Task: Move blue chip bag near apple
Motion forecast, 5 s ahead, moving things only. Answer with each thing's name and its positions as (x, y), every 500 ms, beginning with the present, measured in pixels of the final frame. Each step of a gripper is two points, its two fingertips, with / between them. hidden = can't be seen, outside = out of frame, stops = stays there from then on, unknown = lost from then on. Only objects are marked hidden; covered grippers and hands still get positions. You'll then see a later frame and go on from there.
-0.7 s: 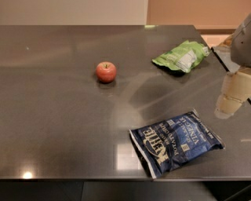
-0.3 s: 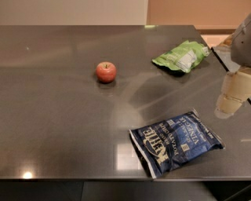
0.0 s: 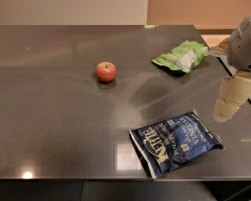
blue chip bag: (175, 142) (175, 142) (175, 142) (175, 142) (175, 142) (175, 143) (174, 144) (170, 130) (162, 110) (151, 91) (140, 82)
robot gripper: (209, 53)/(219, 120) (197, 64)/(213, 132) (186, 76)/(208, 145) (177, 90)/(206, 158) (175, 102)/(209, 168) (174, 115)/(198, 161) (174, 122)/(188, 152) (175, 112)/(183, 133) (169, 94)/(174, 111) (158, 76)/(163, 92) (146, 67)/(152, 81)

